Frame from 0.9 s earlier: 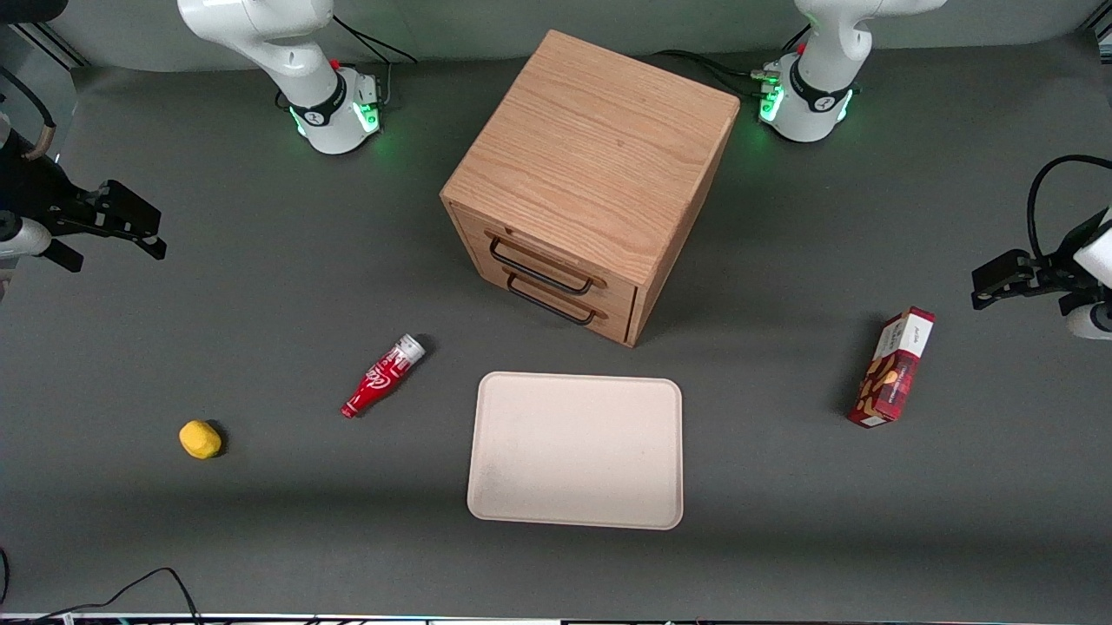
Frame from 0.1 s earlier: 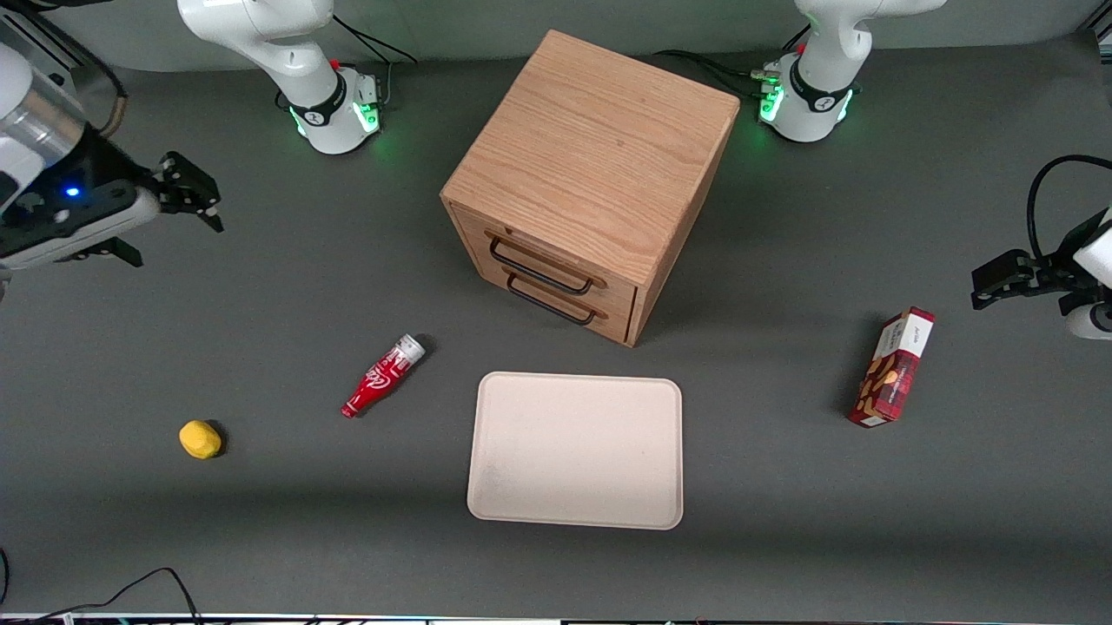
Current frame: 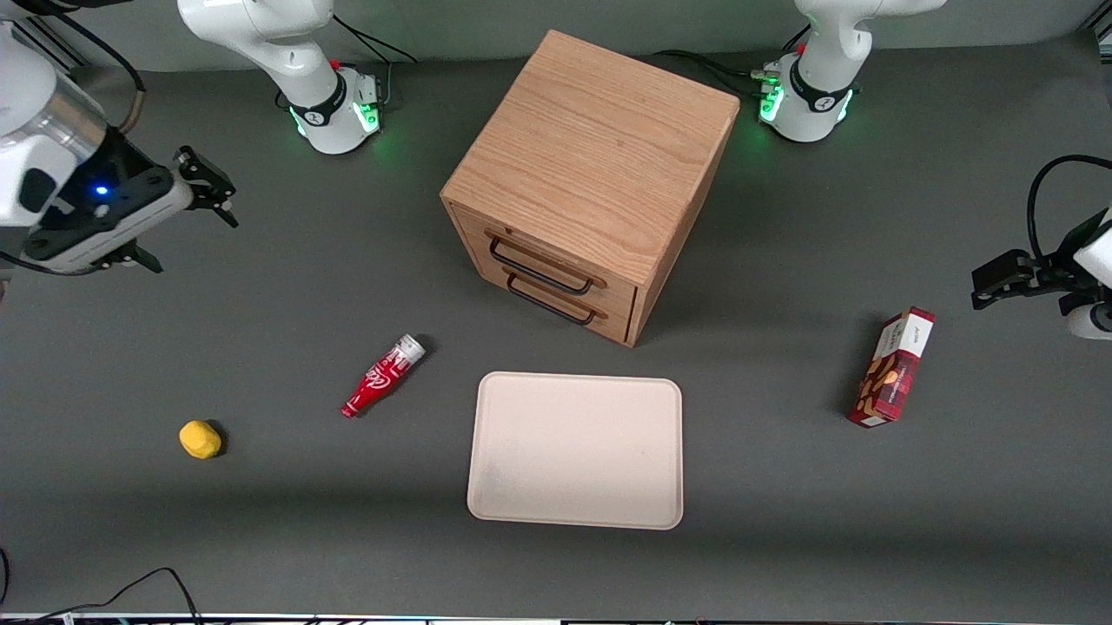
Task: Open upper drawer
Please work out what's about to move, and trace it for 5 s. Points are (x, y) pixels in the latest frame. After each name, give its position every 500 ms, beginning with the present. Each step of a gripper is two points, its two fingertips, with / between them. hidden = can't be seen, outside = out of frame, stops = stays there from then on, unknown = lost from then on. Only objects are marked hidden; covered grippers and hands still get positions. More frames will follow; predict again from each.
upper wooden drawer: (580, 193) (580, 193) (580, 193) (580, 193) (580, 193) (580, 193) (580, 193) (572, 207) (551, 246) (525, 295) (514, 316)
gripper: (166, 266)/(234, 224) (290, 269)/(333, 211) (392, 295)/(420, 235) (470, 316)/(490, 258) (508, 317)/(526, 262) (521, 317)/(538, 262) (530, 325)/(546, 271) (515, 344)/(533, 291) (478, 382)/(502, 329) (433, 429)/(465, 377) (413, 455)/(451, 403)

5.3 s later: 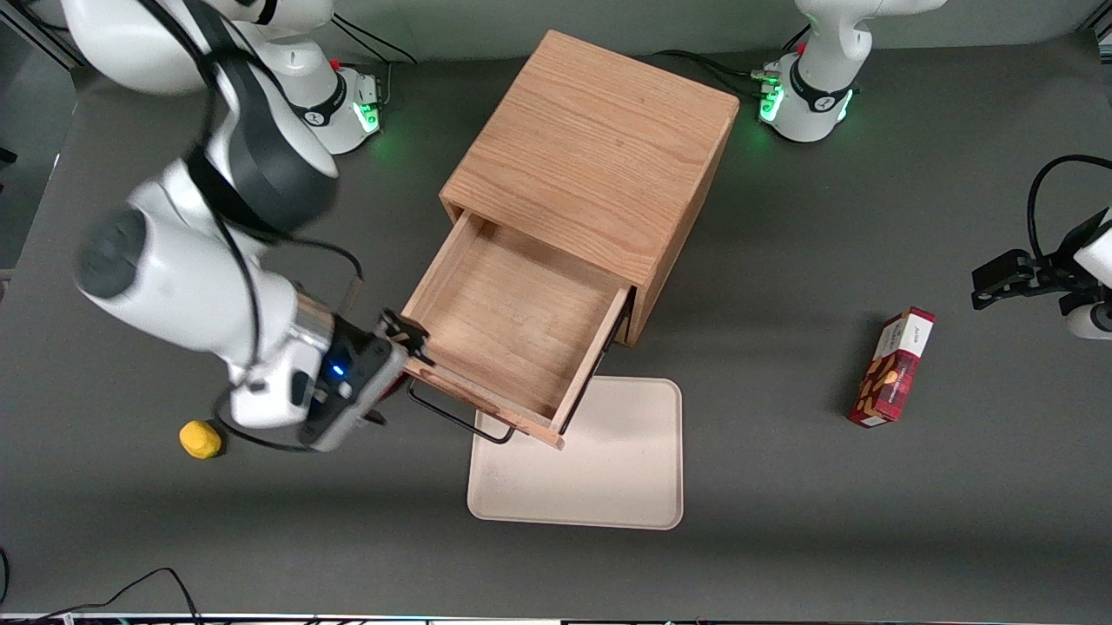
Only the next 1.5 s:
gripper: (386, 421)/(432, 368) (193, 281)/(268, 250) (51, 272)/(128, 265) (66, 262)/(135, 263)

